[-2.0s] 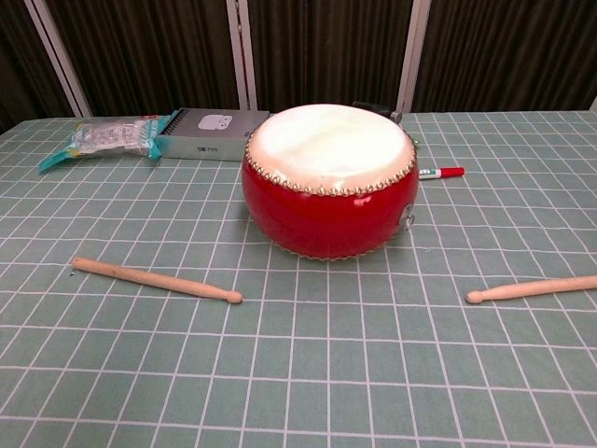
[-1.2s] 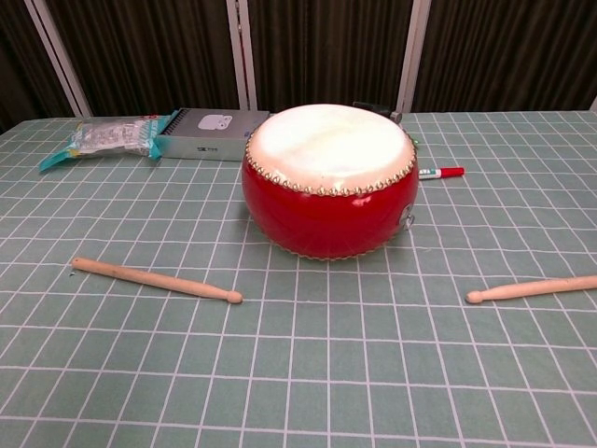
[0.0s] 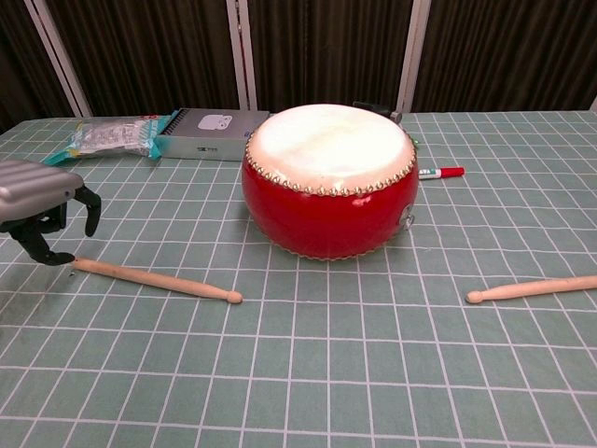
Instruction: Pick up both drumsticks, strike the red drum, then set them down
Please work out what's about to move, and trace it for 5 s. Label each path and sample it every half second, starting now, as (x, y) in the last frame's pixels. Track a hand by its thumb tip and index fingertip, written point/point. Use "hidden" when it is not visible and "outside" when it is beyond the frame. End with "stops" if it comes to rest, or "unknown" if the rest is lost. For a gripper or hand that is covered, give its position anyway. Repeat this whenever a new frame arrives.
wooden drumstick: (156, 280) (156, 280) (157, 277) (150, 243) (103, 158) (74, 105) (71, 111) (65, 113) (65, 114) (65, 111) (61, 105)
wooden drumstick: (556, 286) (556, 286) (556, 286) (556, 286) (556, 286) (556, 286) (556, 286) (556, 286) (556, 286) (557, 288) (551, 272)
left robot hand: (73, 258)/(89, 234) (103, 278)/(114, 259) (106, 273)/(112, 262) (93, 237)/(98, 225) (40, 167)/(41, 151) (0, 128)/(0, 108) (0, 131)/(0, 109) outside outside outside outside
right robot hand: outside outside outside outside outside outside (595, 264)/(579, 236) (595, 285)/(580, 258) (595, 290)/(591, 268) (595, 296)/(595, 276) (595, 277)/(595, 259)

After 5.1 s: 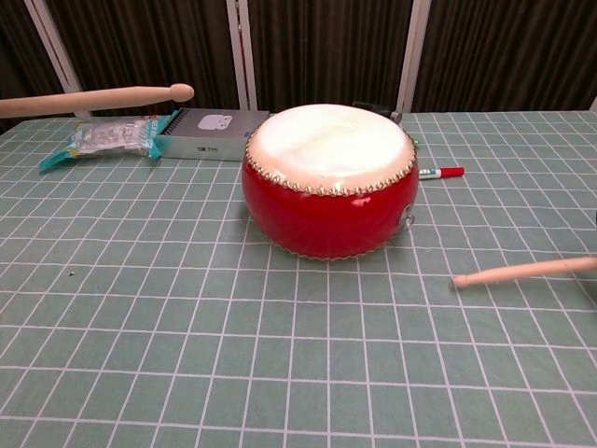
wooden drumstick: (61, 104) (61, 92) (67, 82) (74, 53) (78, 9) (79, 0) (77, 0) (82, 0) (142, 55) (177, 104) (200, 79)
wooden drumstick: (549, 268) (589, 197) (594, 74) (568, 21) (525, 22) (502, 125) (509, 86) (557, 52) (584, 28) (595, 16) (595, 4)
left robot hand: outside outside (9, 101)/(6, 78) outside outside outside outside outside (98, 82)/(97, 63) (121, 111)/(125, 94) (137, 86)/(140, 67)
right robot hand: (595, 273)/(595, 255) outside outside outside (574, 65)/(580, 46) (554, 130)/(551, 114) (577, 90)/(579, 69) outside outside outside outside

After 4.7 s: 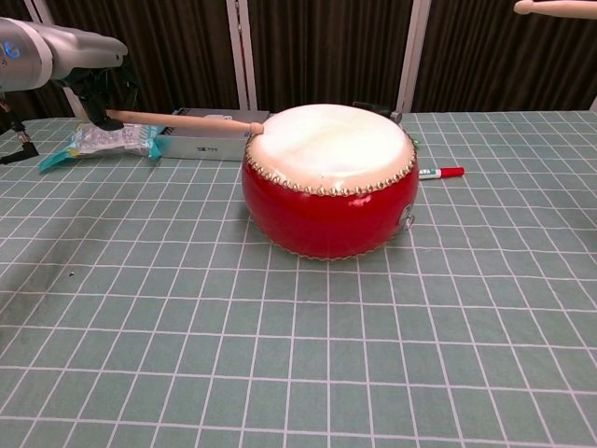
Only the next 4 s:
wooden drumstick: (177, 121) (215, 50) (110, 40) (70, 148) (62, 212) (98, 233) (124, 236) (130, 221) (130, 221)
wooden drumstick: (595, 10) (595, 0) (595, 21) (595, 128) (595, 229) hidden hidden (595, 324) (595, 324)
left robot hand: (122, 125)/(129, 109) (146, 61)/(147, 38) (49, 73)/(41, 49) (7, 168)/(6, 147) (0, 227)/(2, 206) (8, 258)/(27, 219) (10, 280)/(47, 211) (6, 284)/(55, 189) outside

